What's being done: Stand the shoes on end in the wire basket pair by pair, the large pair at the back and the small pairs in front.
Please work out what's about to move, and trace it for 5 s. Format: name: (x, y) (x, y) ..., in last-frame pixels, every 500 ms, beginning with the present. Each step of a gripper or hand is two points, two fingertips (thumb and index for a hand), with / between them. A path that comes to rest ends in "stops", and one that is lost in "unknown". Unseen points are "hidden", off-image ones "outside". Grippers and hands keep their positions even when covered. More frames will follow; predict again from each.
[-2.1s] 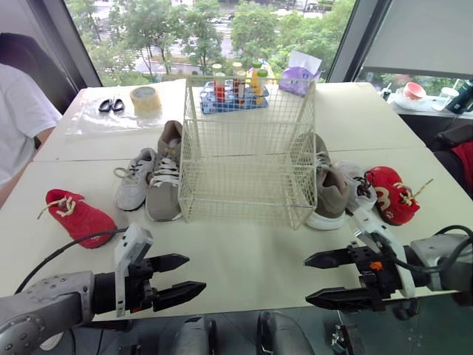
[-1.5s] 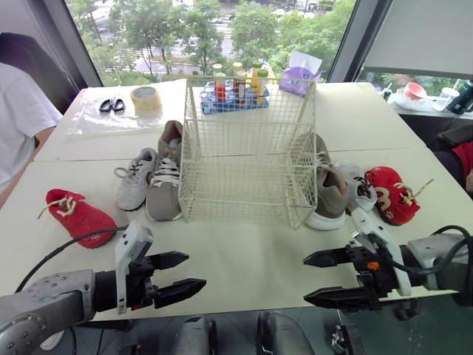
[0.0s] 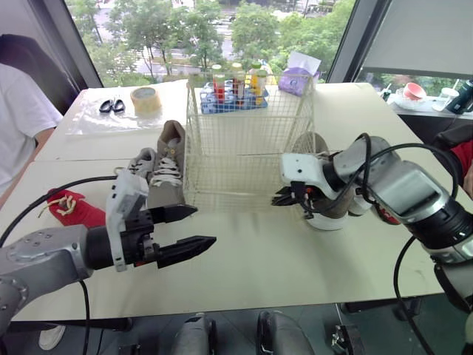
white wire basket: (249, 143) (249, 143) (250, 142) (248, 142) (245, 143) (244, 143) stops
large gray sneaker: (320, 182) (321, 183) (322, 183) (321, 183) (318, 182) (318, 181) (347, 130) (350, 36) (258, 29) (218, 57) (224, 57)
small white sneaker: (356, 188) (356, 189) (356, 190) (355, 189) (352, 188) (350, 187) (358, 182) (357, 178) (340, 178) stops
left gripper: (198, 209)/(217, 239) (203, 208)/(222, 234) (207, 206)/(228, 230) (213, 208)/(236, 229) (220, 212)/(244, 232) (217, 210)/(241, 229) (218, 208)/(240, 226) (178, 144)/(192, 152) (112, 43)/(120, 37) (123, 42)/(131, 32) (141, 57)/(150, 45)
right gripper: (275, 193)/(271, 203) (302, 148)/(288, 163) (328, 102)/(305, 123) (351, 110)/(321, 127) (358, 181)/(328, 185) (333, 185)/(310, 191) (371, 137)/(364, 141) (385, 41)/(376, 46) (307, 7)/(297, 22) (281, 13)/(271, 44) (282, 10)/(271, 41)

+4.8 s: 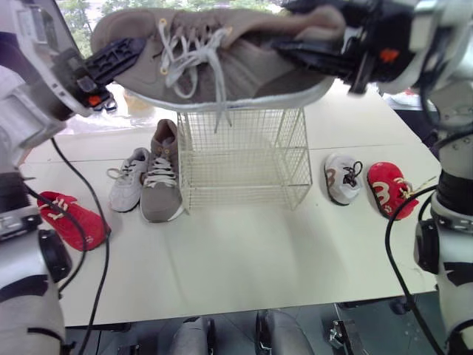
large gray sneaker: (218, 58) (232, 55) (246, 52) (254, 52) (266, 50) (283, 46) (277, 68) (278, 82) (281, 89) stops
left gripper: (136, 53)/(146, 40) (150, 64)/(158, 52) (163, 76)/(170, 64) (174, 84)/(181, 73) (174, 118)/(190, 116) (171, 163)/(199, 174) (163, 170)/(191, 181) (163, 172)/(190, 184) (153, 161)/(180, 169) (153, 149)/(174, 154) (162, 140)/(173, 138)
right gripper: (282, 6)/(271, 45) (282, 17)/(272, 36) (281, 29)/(274, 27) (280, 37)/(275, 24) (284, 37)/(278, 30) (290, 34)/(284, 37) (286, 44)/(275, 66) (290, 47)/(280, 79) (344, 54)/(328, 86) (340, 91)/(325, 127) (293, 148)/(283, 191)

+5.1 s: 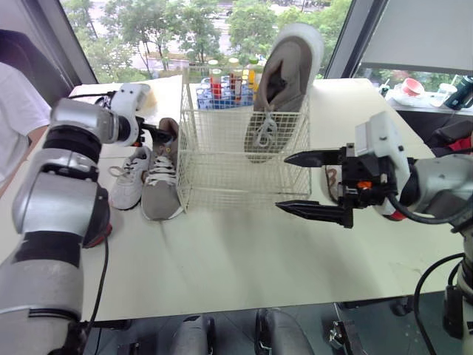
large gray sneaker: (162, 172) (162, 172) (133, 63) (205, 36) (234, 39) (226, 73) (221, 92) stops
small white sneaker: (344, 179) (344, 179) (346, 179) (349, 179) (347, 180) (345, 180) (345, 180) (345, 180) (345, 180) (344, 180) (354, 163)
small white sneaker: (130, 180) (132, 179) (135, 175) stops
left gripper: (164, 138)/(173, 135) (166, 141)/(170, 138) (102, 25)/(109, 21) (179, 7)/(187, 6) (209, 7)/(218, 4) (206, 49)/(215, 45) (191, 70)/(213, 76) (191, 106)/(220, 123) (208, 172)/(231, 194) (219, 213)/(238, 240) (196, 180)/(214, 199)
right gripper: (284, 160)/(275, 204) (287, 140)/(272, 185) (290, 132)/(275, 175) (326, 108)/(307, 144) (343, 98)/(322, 133) (334, 105)/(314, 137) (332, 105)/(312, 132) (342, 129)/(320, 145) (353, 172)/(326, 177) (354, 192)/(327, 192) (359, 174)/(345, 176)
person's hand: outside outside outside outside (461, 189)/(471, 200) outside outside outside outside (457, 165)/(466, 176) (421, 87)/(413, 97)

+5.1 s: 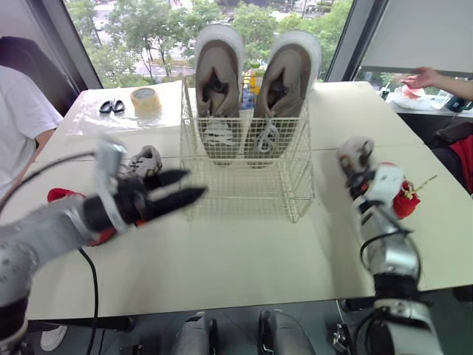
small white sneaker: (356, 159) hidden (263, 35) (235, 59) (222, 43) (216, 7) (230, 18) (233, 27) (225, 44) (200, 73) (256, 67)
left gripper: (190, 172)/(208, 189) (140, 56)/(136, 38) (158, 52)/(152, 31) (173, 68)/(179, 51) (161, 42)/(163, 34) (155, 12)/(151, 6) (182, 35)/(184, 20) (185, 48)/(189, 34) (188, 76)/(196, 64) (192, 126)/(208, 120) (187, 155)/(209, 156)
right gripper: (361, 170)/(350, 172) (347, 0)/(333, 0) (297, 29)/(255, 67) (289, 51)/(224, 100) (292, 56)/(254, 76) (297, 29)/(291, 16) (285, 0)/(279, 0) (287, 0)/(282, 0) (271, 14)/(266, 16) (229, 50)/(220, 55) (285, 38)/(276, 45)
person's hand: (412, 71)/(401, 81) outside outside outside outside outside outside outside (459, 181)/(461, 188) (436, 154)/(433, 157) (425, 139)/(423, 144)

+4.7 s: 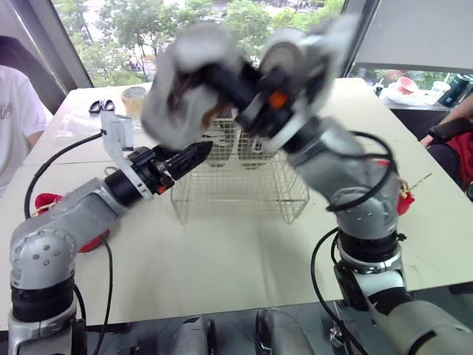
white wire basket: (239, 148) (253, 149) (257, 151) (258, 152) (259, 152) (259, 152) (259, 151) (258, 151) (259, 150) (263, 149) (263, 149)
large gray sneaker: (275, 97) (279, 97) (283, 98) (285, 98) (286, 98) (287, 98) (287, 97) (287, 96) (288, 95) (291, 97) (290, 98)
large gray sneaker: (211, 95) (215, 94) (222, 96) (224, 96) (225, 96) (226, 96) (226, 95) (226, 94) (227, 93) (232, 94) (236, 97)
small white sneaker: (190, 85) (301, 54) (332, 71) (321, 99) (303, 128) (289, 151) stops
small white sneaker: (132, 178) (135, 176) (136, 175) (136, 175) (136, 175) (136, 175) (136, 174) (136, 173) (133, 146) (157, 67) (215, 86)
left gripper: (194, 146)/(213, 143) (183, 162)/(206, 164) (180, 163)/(202, 169) (177, 161)/(200, 167) (174, 158)/(198, 163) (170, 156)/(193, 160) (157, 156)/(174, 158) (145, 157)/(155, 156) (128, 131)/(133, 127) (137, 55)/(142, 48) (192, 73)/(199, 66)
right gripper: (213, 64)/(201, 70) (334, 21)/(326, 28) (359, 43)/(352, 54) (349, 66)/(343, 84) (336, 85)/(331, 111) (323, 105)/(320, 139) (311, 131)/(307, 168) (300, 156)/(295, 197) (293, 173)/(286, 215) (301, 156)/(291, 191) (304, 147)/(292, 178)
person's hand: (426, 143)/(421, 145) (423, 137)/(425, 144) (426, 138)/(429, 146) outside outside outside outside outside (433, 142)/(434, 149) (434, 142)/(435, 149) outside

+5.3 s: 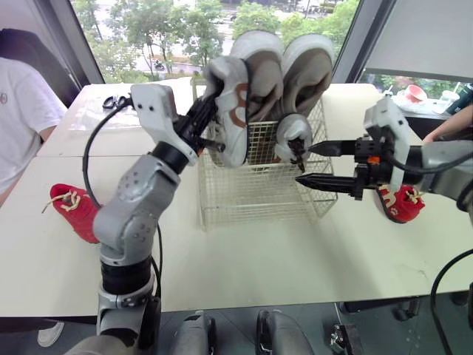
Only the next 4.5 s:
white wire basket: (263, 149) (263, 149) (263, 149) (263, 149) (262, 150) (260, 150) (253, 149) (239, 148) stops
large gray sneaker: (290, 98) (290, 98) (290, 98) (290, 98) (290, 98) (288, 98) (286, 98) (275, 98) (267, 98) (271, 99)
large gray sneaker: (243, 98) (242, 98) (242, 98) (242, 98) (241, 98) (238, 98) (236, 96) (223, 95) (215, 96) (218, 97)
small white sneaker: (292, 151) (292, 151) (290, 151) (290, 151) (290, 151) (288, 151) (281, 151) (267, 150) stops
small white sneaker: (226, 110) (223, 111) (219, 124) (223, 154) (223, 155) (222, 155) (216, 153) (201, 150) (196, 152) (197, 153)
left gripper: (208, 99)/(216, 94) (205, 101)/(212, 97) (208, 106)/(217, 100) (190, 135)/(216, 146) (167, 144)/(194, 165) (168, 191)/(183, 215) (178, 204)/(195, 232) (183, 202)/(201, 229) (191, 195)/(210, 222) (212, 186)/(230, 213)
right gripper: (307, 149)/(295, 179) (309, 145)/(296, 174) (309, 146)/(296, 174) (309, 149)/(296, 177) (308, 158)/(298, 187) (306, 188)/(305, 220) (295, 201)/(293, 213) (279, 201)/(276, 208) (294, 175)/(288, 186) (340, 114)/(326, 137)

